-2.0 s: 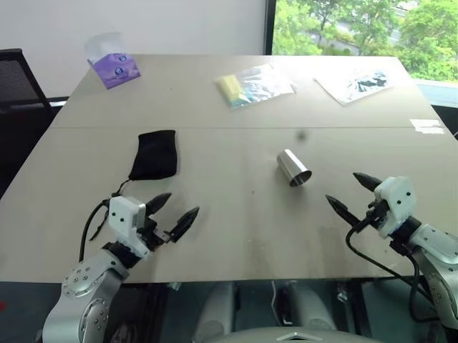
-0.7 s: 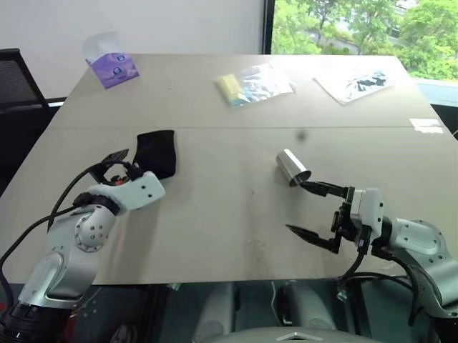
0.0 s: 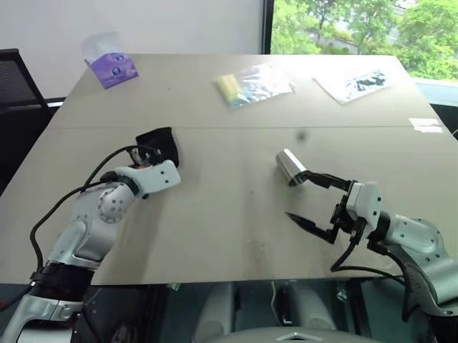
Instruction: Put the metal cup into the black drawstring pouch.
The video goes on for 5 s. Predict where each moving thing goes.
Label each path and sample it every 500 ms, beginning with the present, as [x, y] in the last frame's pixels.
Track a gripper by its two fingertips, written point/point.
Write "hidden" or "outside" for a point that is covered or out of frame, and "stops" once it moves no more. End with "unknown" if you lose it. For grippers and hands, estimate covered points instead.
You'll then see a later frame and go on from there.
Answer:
black drawstring pouch: [157, 152] [179, 155] [203, 160] [214, 162] [215, 161] [215, 160] [218, 158] [221, 157] [221, 157] [225, 153] [222, 142]
metal cup: [294, 168] [294, 168] [294, 168] [294, 168] [294, 167] [292, 164] [275, 174] [254, 179] [250, 176] [245, 170] [235, 154]
left gripper: [148, 151]/[157, 159] [179, 156]/[184, 161] [211, 163]/[215, 167] [225, 165]/[228, 170] [225, 164]/[228, 168] [226, 162]/[228, 166] [226, 158]/[229, 161] [228, 154]/[231, 156] [233, 157]/[236, 160] [242, 160]/[245, 161] [242, 147]/[245, 149]
right gripper: [296, 175]/[285, 212] [317, 165]/[298, 200] [335, 161]/[314, 192] [338, 154]/[316, 183] [318, 148]/[300, 175] [295, 151]/[293, 170] [280, 160]/[279, 176] [260, 164]/[260, 178] [255, 166]/[254, 179] [249, 163]/[247, 174] [237, 148]/[235, 158]

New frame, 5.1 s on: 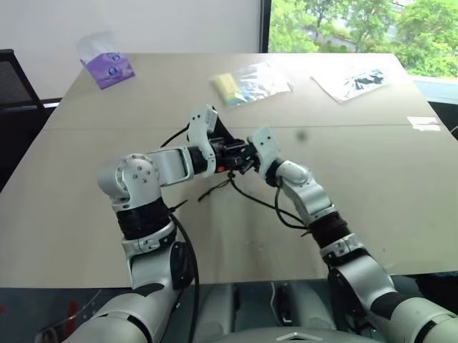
black drawstring pouch: [221, 139] [223, 124] [219, 124] [217, 122] [218, 125] [213, 145] [204, 140] [203, 137] [206, 139] [207, 140] [201, 141]
metal cup: [233, 151] hidden hidden hidden hidden [231, 153] [225, 147] [224, 145] [226, 146] [226, 144] hidden
left gripper: [241, 144]/[245, 146] [246, 131]/[250, 134] [239, 130]/[243, 132] [237, 126]/[240, 128] [237, 130]/[241, 131] [230, 136]/[234, 136] [224, 130]/[228, 129] [223, 127]/[227, 126] [226, 128]/[229, 127] [227, 129]/[231, 128] [231, 128]/[235, 128]
right gripper: [235, 145]/[233, 154] [234, 131]/[233, 141] [228, 129]/[224, 138] [225, 127]/[221, 138] [231, 128]/[221, 145] [254, 134]/[235, 159] [269, 148]/[249, 169] [255, 153]/[238, 168] [239, 144]/[234, 153] [232, 144]/[230, 150] [208, 147]/[206, 153]

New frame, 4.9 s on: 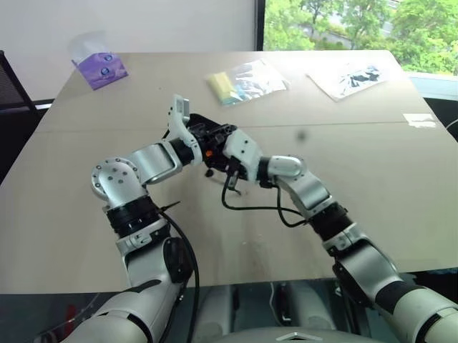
black drawstring pouch: [203, 139] [195, 146] [193, 149] [203, 146] [210, 144] [211, 141] [215, 136] [232, 138] [250, 140] [254, 141] [256, 142]
left gripper: [232, 128]/[235, 128] [228, 130]/[232, 129] [223, 131]/[226, 130] [220, 128]/[223, 127] [218, 125]/[221, 124] [214, 121]/[218, 120] [214, 116]/[218, 116] [234, 125]/[241, 128] [248, 127]/[263, 135] [264, 116]/[283, 130] [273, 112]/[293, 128]
right gripper: [212, 144]/[209, 151] [196, 154]/[194, 161] [194, 155]/[190, 164] [231, 153]/[219, 170] [263, 150]/[244, 171] [240, 161]/[231, 171] [235, 161]/[233, 163] [267, 133]/[265, 137] [292, 106]/[290, 112] [291, 102]/[288, 108] [293, 101]/[291, 106]

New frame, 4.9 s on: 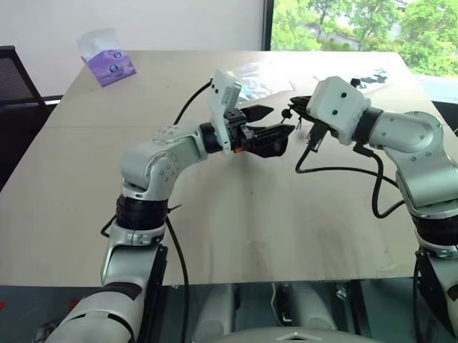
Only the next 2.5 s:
black drawstring pouch: [257, 141] [253, 144] [250, 146] [245, 147] [231, 164] [235, 163]
left gripper: [273, 109]/[295, 126] [270, 122]/[285, 133] [266, 134]/[275, 140] [260, 145]/[266, 149] [200, 141]/[227, 153] [152, 177]/[181, 184]
right gripper: [290, 99]/[288, 105] [308, 106]/[306, 111] [326, 113]/[323, 118] [342, 132]/[336, 137] [367, 169]/[339, 187] [373, 173]/[345, 195]

